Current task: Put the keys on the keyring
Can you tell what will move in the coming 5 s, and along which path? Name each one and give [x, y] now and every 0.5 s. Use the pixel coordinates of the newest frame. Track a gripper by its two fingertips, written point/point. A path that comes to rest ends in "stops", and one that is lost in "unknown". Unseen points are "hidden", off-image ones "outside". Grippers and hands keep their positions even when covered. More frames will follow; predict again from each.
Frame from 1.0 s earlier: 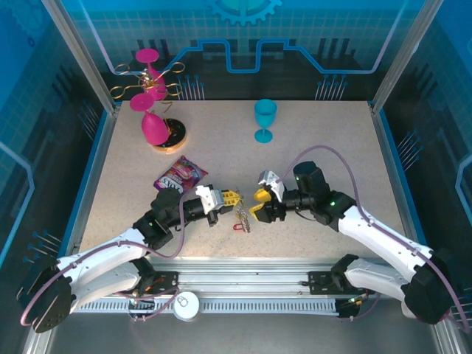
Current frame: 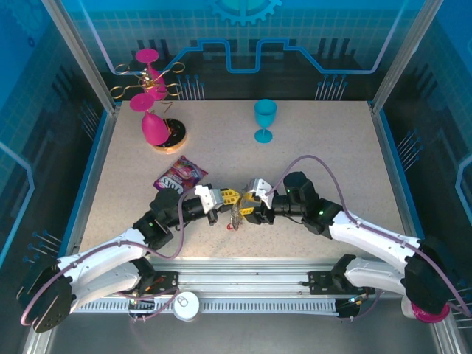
large metal keyring with tagged keys: [236, 211] [237, 209] [238, 206] [240, 207] [236, 204] [230, 200] [237, 198] [249, 197] [255, 197] stops
robot's left gripper: [240, 196]/[240, 196] [239, 194]/[239, 194] [240, 193]/[240, 193] [238, 191]/[238, 191] [235, 189]/[239, 199] [184, 165]/[210, 181] [164, 165]/[194, 172] [149, 169]/[179, 169] [140, 172]/[170, 170] [145, 177]/[172, 176] [153, 166]/[178, 165]
robot's right gripper: [241, 211]/[244, 199] [241, 202]/[245, 194] [241, 198]/[245, 190] [246, 193]/[246, 193] [249, 192]/[249, 191] [236, 185]/[236, 184] [255, 179]/[255, 179] [289, 194]/[292, 186] [313, 168]/[331, 162] [306, 175]/[323, 171] [306, 167]/[324, 163]

